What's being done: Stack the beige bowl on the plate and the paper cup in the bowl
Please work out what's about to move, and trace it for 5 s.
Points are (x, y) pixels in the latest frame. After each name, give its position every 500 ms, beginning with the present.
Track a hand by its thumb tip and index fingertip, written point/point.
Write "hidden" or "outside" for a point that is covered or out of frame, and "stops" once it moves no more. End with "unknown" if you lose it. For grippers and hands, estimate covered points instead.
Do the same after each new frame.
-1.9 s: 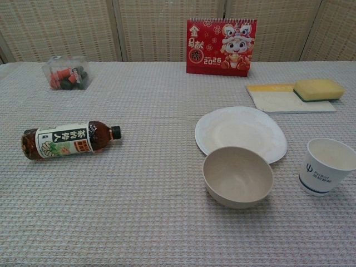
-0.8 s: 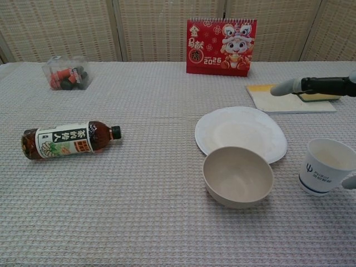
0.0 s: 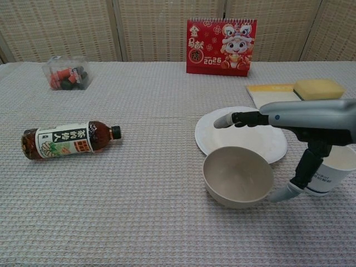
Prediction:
beige bowl: (238, 177) (238, 177) (238, 177) (236, 176) (240, 156) (252, 119) (256, 113) (252, 124) stops
five-fingered robot hand: (270, 199)/(215, 125) (254, 202)/(206, 132) (250, 206)/(205, 137) (244, 204)/(201, 134) (242, 181)/(204, 111) (248, 138)/(221, 76) (250, 127)/(230, 75) (246, 138)/(227, 88) (252, 128)/(230, 78) (310, 118)/(260, 55) (349, 157)/(294, 91)

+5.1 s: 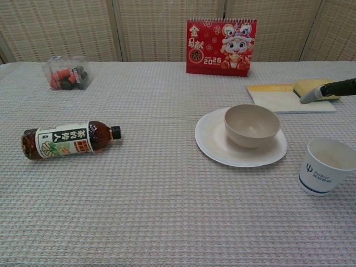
white paper cup with blue logo: (327, 167) (327, 167) (327, 167) (329, 162) (323, 135) (291, 101) (264, 95) (255, 106) (260, 110) (245, 116) (254, 118)
five-fingered robot hand: (355, 167)/(301, 101) (355, 181)/(305, 131) (355, 181)/(308, 141) (355, 175)/(315, 145) (347, 149)/(312, 117) (310, 111)/(289, 80) (276, 102)/(263, 74) (265, 111)/(252, 86) (269, 116)/(258, 92) (271, 119)/(252, 91) (295, 81)/(267, 42)

